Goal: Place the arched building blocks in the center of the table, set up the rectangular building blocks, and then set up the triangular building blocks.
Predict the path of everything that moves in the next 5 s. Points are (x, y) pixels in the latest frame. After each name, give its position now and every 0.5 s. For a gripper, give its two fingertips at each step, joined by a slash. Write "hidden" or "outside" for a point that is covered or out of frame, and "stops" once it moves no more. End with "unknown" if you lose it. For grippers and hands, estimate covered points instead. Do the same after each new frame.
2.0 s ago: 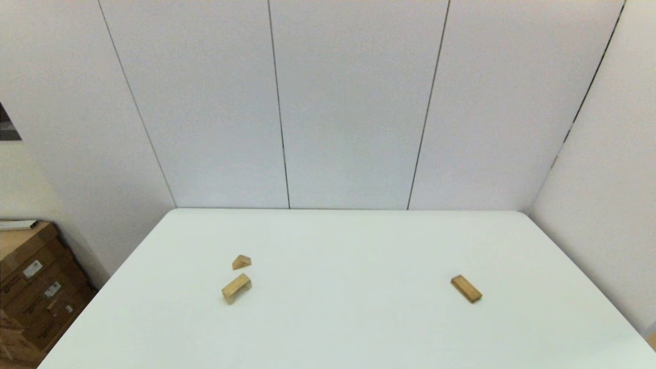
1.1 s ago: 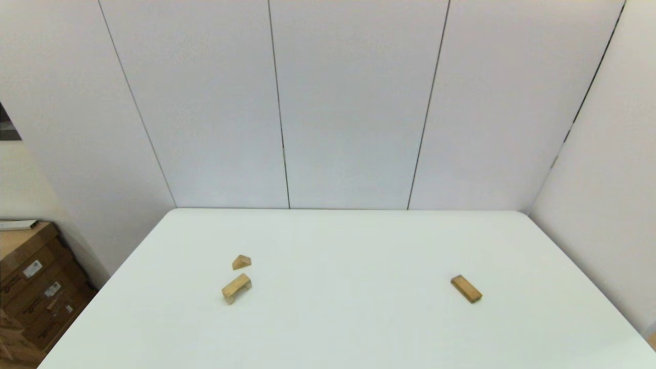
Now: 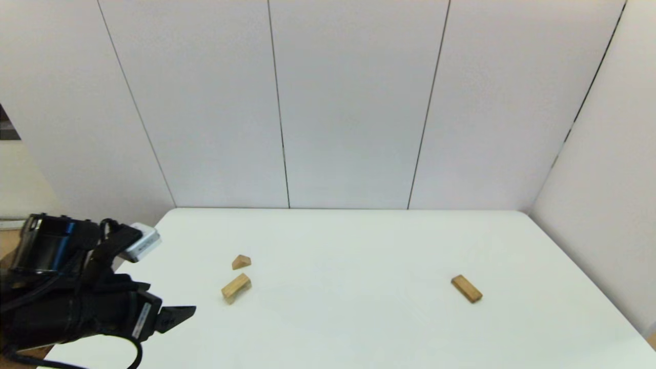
wooden arch block: (237, 288) (237, 288) (237, 288) (237, 288) (237, 288) (237, 288) (237, 288) (236, 287) (242, 278) (295, 278) (334, 306)
robot's left gripper: (150, 286)/(194, 306) (199, 274)/(233, 292) (215, 280)/(246, 300) (217, 283)/(248, 303) (220, 280)/(250, 300) (220, 282)/(250, 301) (221, 278)/(251, 296) (227, 281)/(243, 291) (233, 281)/(240, 285) (292, 267)/(300, 274) (334, 301)/(340, 312)

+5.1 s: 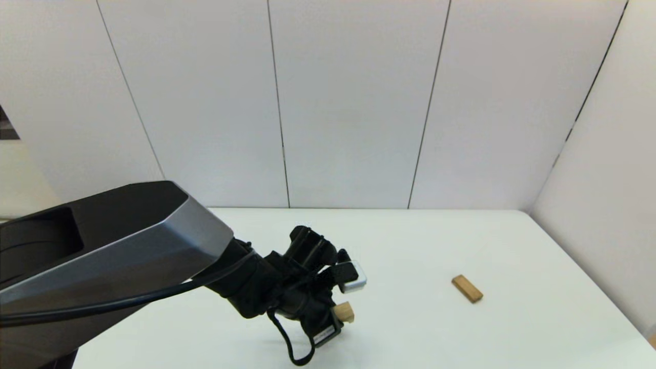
wooden arch block: (339, 316) (350, 325) (338, 333) (334, 333) (336, 327) (338, 332) (344, 335) stops
robot's left gripper: (335, 309)/(340, 321) (346, 318)/(350, 330) (336, 323)/(339, 335) (332, 323)/(334, 335) (333, 321)/(335, 333) (338, 323)/(340, 336) (341, 326)/(343, 338) (342, 327)/(344, 339) (344, 324)/(347, 342) (344, 310)/(350, 347) (328, 271)/(339, 316)

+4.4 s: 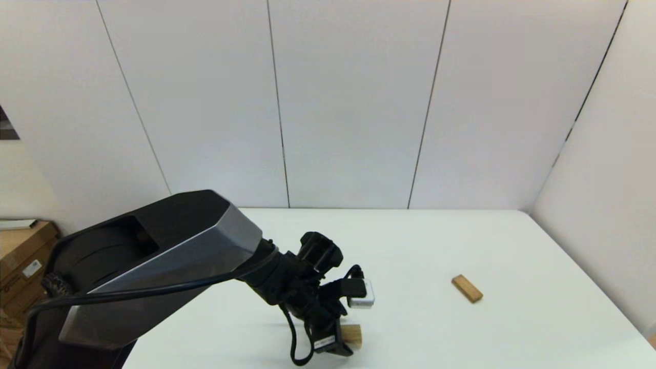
robot's left gripper: (344, 314)/(349, 349) (336, 281)/(346, 324) (264, 206)/(288, 264) outside/(62, 264) outside outside outside outside stops
robot's right gripper: outside outside outside outside outside outside outside outside outside (545, 332)/(600, 315) (490, 286)/(532, 273)

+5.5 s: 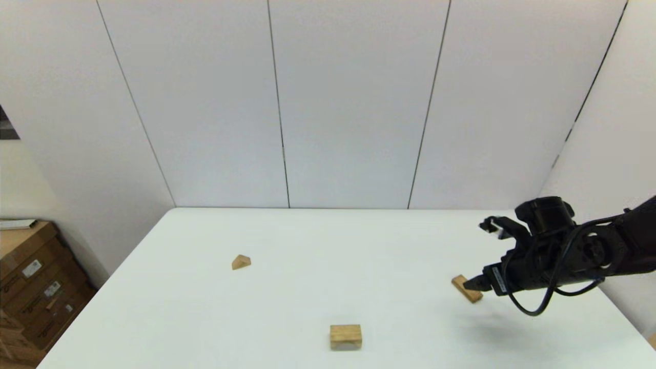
wooden rectangular block: (466, 288) (466, 288) (466, 288) (466, 288) (466, 288) (466, 288) (467, 288) (466, 286) (454, 279) (396, 293) (375, 296)
robot's right gripper: (468, 286)/(504, 275) (459, 288)/(493, 278) (456, 292)/(490, 280) (452, 298)/(485, 285) (451, 298)/(484, 285) (451, 295)/(484, 283) (459, 292)/(479, 285) (466, 291)/(473, 288) (456, 280)/(463, 277) (397, 297)/(402, 289) (378, 299)/(381, 289)

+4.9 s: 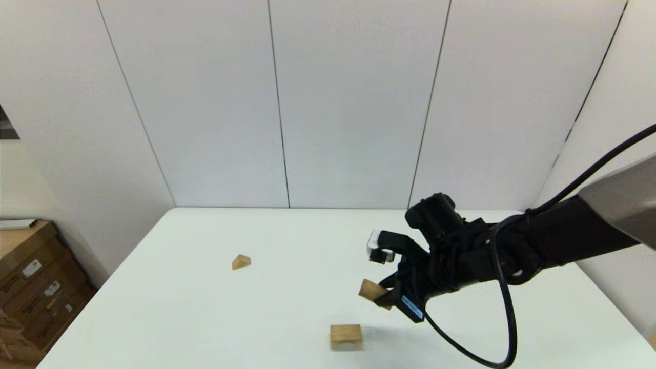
wooden rectangular block: (376, 294) (366, 310) (346, 336) (343, 335) (345, 329) stops
robot's right gripper: (378, 299)/(381, 289) (371, 314)/(371, 303) (352, 345)/(351, 332) (346, 338)/(346, 326) stops

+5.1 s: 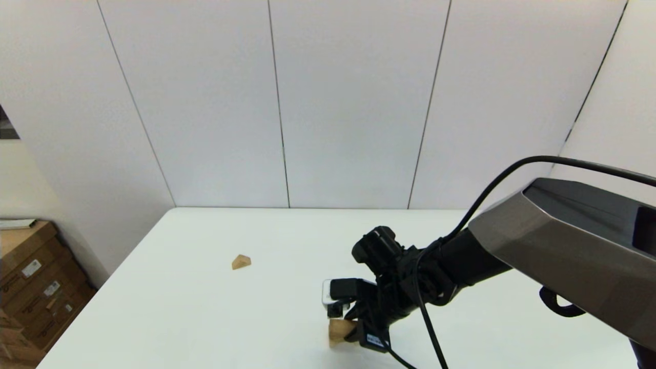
robot's right gripper: (348, 333)/(348, 322) (347, 344)/(347, 309) (352, 312)/(358, 272) (407, 223)/(429, 188) (597, 231)/outside outside outside outside outside stops

